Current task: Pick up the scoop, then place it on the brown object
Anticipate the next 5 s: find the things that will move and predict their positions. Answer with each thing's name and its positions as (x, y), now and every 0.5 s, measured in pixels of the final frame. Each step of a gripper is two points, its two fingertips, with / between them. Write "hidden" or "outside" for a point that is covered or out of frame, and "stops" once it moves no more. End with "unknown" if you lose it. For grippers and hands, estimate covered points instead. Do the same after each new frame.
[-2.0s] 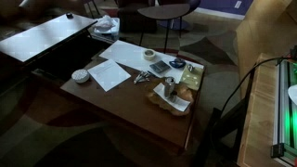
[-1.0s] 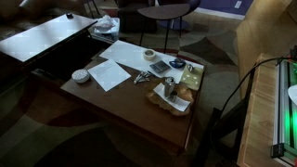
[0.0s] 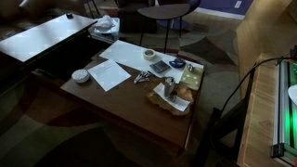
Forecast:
gripper: outside (225, 14)/(213, 14) (223, 17)/(210, 16) (216, 27)/(203, 28) (211, 42)/(199, 40) (209, 42)/(197, 40) (204, 57)/(192, 56) (201, 58)/(190, 58) (194, 62)/(184, 61) (192, 66)/(184, 66) (189, 67)/(184, 67)

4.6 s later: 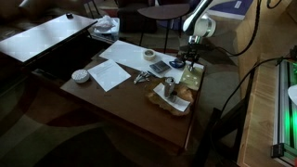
small metal scoop: (191, 69) (190, 68) (187, 67) (188, 68) (193, 71) (191, 72) (190, 75) (187, 79) (185, 82) (183, 85) (181, 87)
gripper: (192, 67)/(184, 67) (189, 68)/(185, 68) (186, 67)/(186, 67) (185, 68)/(185, 68) (197, 74)/(197, 74) (194, 73)/(194, 73) (191, 78)/(191, 78) (191, 83)/(191, 83) (185, 83)/(185, 83) (183, 86)/(183, 86) (181, 89)/(181, 89)

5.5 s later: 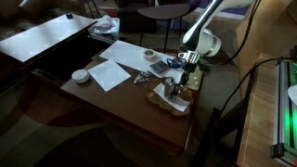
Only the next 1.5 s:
gripper: (180, 90)/(180, 90) (179, 90)/(179, 91) (178, 84)/(178, 88) (184, 70)/(182, 76)

